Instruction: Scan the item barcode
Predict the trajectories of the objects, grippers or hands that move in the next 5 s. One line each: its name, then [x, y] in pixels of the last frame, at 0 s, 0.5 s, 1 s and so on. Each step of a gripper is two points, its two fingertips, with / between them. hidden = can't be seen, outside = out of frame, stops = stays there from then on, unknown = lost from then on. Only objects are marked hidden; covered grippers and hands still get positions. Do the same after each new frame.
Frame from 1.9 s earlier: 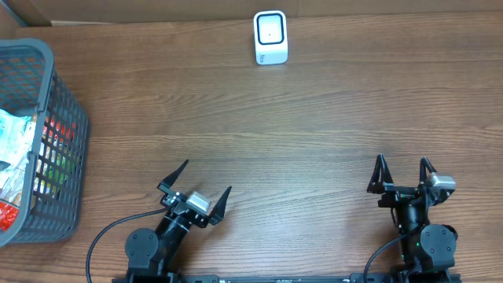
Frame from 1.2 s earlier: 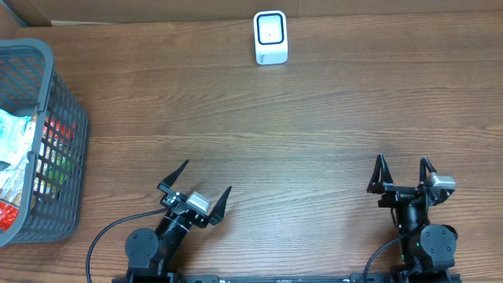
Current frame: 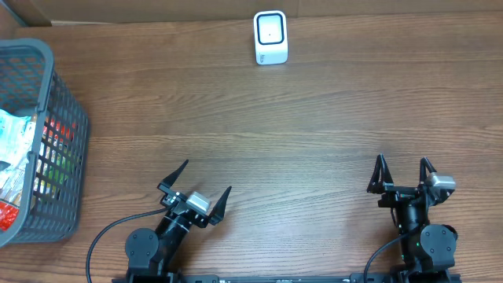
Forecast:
left gripper: [188, 160]/[231, 186] [188, 160]/[231, 186] [188, 160]/[231, 186] [188, 160]/[231, 186] [188, 160]/[231, 186] [188, 160]/[231, 186] [188, 160]/[231, 186] [188, 160]/[231, 186] [188, 160]/[231, 186] [186, 156]/[231, 182] [182, 141]/[229, 167]
right gripper: [381, 154]/[424, 157] [381, 154]/[424, 157] [381, 154]/[424, 157] [381, 154]/[424, 157] [381, 154]/[424, 157] [381, 154]/[424, 157] [381, 154]/[424, 157] [381, 154]/[424, 157] [377, 155]/[420, 156] [371, 158]/[414, 155] [377, 161]/[422, 157]

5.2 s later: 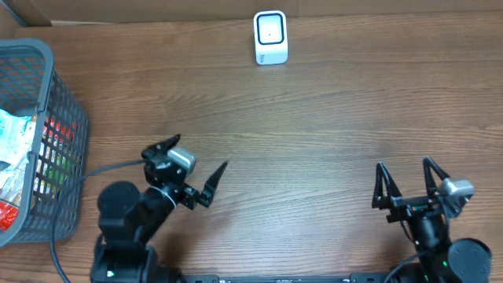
green snack packet: [55, 171] [55, 171] hidden [55, 171] [55, 171] [56, 171] [59, 171] [61, 172] [64, 173] [67, 175] [67, 176]
left gripper: [180, 134]/[228, 161] [180, 111]/[224, 133] [153, 78]/[192, 100] [32, 87]/[56, 103] [1, 125]/[15, 135] [5, 127]/[29, 138] [13, 135]/[37, 145] [21, 142]/[45, 153] [27, 149]/[54, 159] [34, 154]/[62, 166] [40, 159]/[70, 170]
right gripper: [380, 163]/[426, 157] [383, 152]/[424, 139] [370, 147]/[364, 111] [358, 143]/[344, 114] [355, 142]/[341, 115] [353, 140]/[339, 115] [352, 140]/[339, 115] [352, 139]/[338, 115] [351, 139]/[338, 114] stops

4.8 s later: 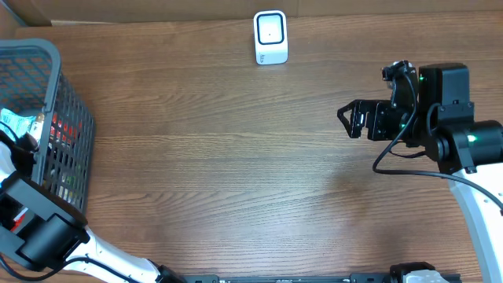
green snack packet: [67, 176] [67, 176] [60, 161] [61, 163] [62, 164] [59, 152] [39, 87] [150, 70] [243, 106] [266, 133] [266, 136]
left gripper: [39, 160]/[69, 171] [41, 157]/[71, 168] [14, 126]/[37, 143] [25, 136]/[47, 151] [37, 147]/[58, 159] [42, 144]/[62, 152] [25, 83]/[44, 90] [139, 68]/[159, 71] [233, 105]/[253, 106] [205, 128]/[224, 138] [120, 124]/[136, 149]

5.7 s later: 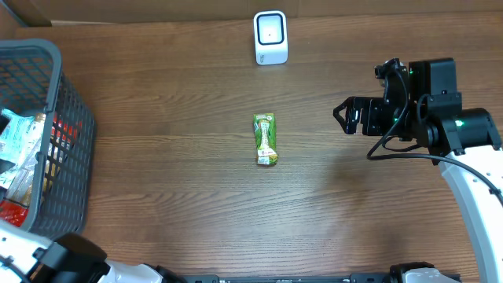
orange-ended spaghetti pack: [39, 171] [39, 171] [39, 171] [39, 171] [39, 170] [37, 161] [18, 132] [15, 98] [28, 57] [144, 101] [237, 138]
light teal packet: [14, 135] [14, 135] [14, 135] [14, 135] [12, 136] [3, 142] [4, 145] [4, 143] [5, 140] stops
left gripper: [0, 118]/[14, 165] [4, 145]/[28, 161] [14, 153]/[41, 165] [23, 160]/[49, 174] [26, 160]/[49, 169] [23, 158]/[46, 155] [6, 134]/[28, 130] [3, 99]/[25, 92] [11, 58]/[41, 52] [131, 97]/[156, 98] [227, 124]/[251, 133]

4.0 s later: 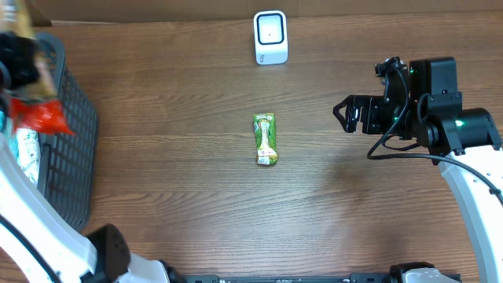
orange-ended spaghetti pack: [28, 57] [144, 101] [237, 138] [239, 147] stops
left gripper: [11, 58]/[41, 52] [131, 97]/[156, 98] [227, 124]/[251, 133] [232, 106]/[263, 119] [126, 55]/[154, 67] [25, 75]/[51, 96] [19, 85]/[47, 103] [19, 108]/[46, 119] [18, 130]/[42, 133] [20, 132]/[42, 133] [18, 130]/[35, 128]

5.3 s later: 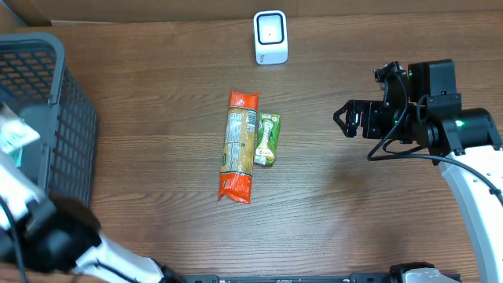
white tube with gold cap: [6, 122] [85, 57] [207, 130] [213, 137] stops
light teal packet: [7, 139] hidden [7, 139] [7, 139] [7, 139] [7, 139] [7, 139] [7, 139] [7, 139] [8, 139] [21, 140]
left gripper: [0, 116]/[11, 108] [71, 67]/[104, 67] [200, 122]/[217, 121] [194, 115]/[220, 114] [90, 81]/[115, 94] [8, 79]/[33, 98] outside [8, 114]/[33, 130] [8, 117]/[33, 131] [2, 127]/[24, 139] [6, 134]/[30, 144]

